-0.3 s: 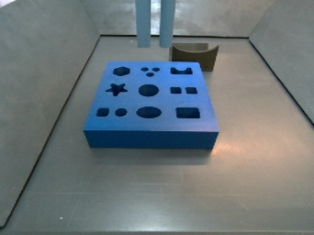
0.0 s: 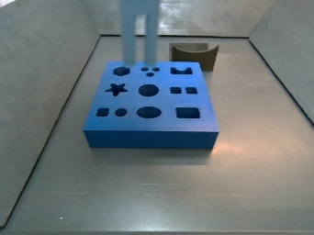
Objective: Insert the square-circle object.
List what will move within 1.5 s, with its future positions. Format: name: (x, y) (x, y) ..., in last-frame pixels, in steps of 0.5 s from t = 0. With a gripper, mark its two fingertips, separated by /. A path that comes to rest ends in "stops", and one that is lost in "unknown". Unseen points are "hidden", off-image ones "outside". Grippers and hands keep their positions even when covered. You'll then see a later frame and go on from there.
gray-blue two-pronged peg: (139, 9) (112, 48) (104, 65) (104, 69)
robot gripper: outside (81, 43)/(127, 45) (80, 52)/(125, 55) (82, 56)/(125, 59)

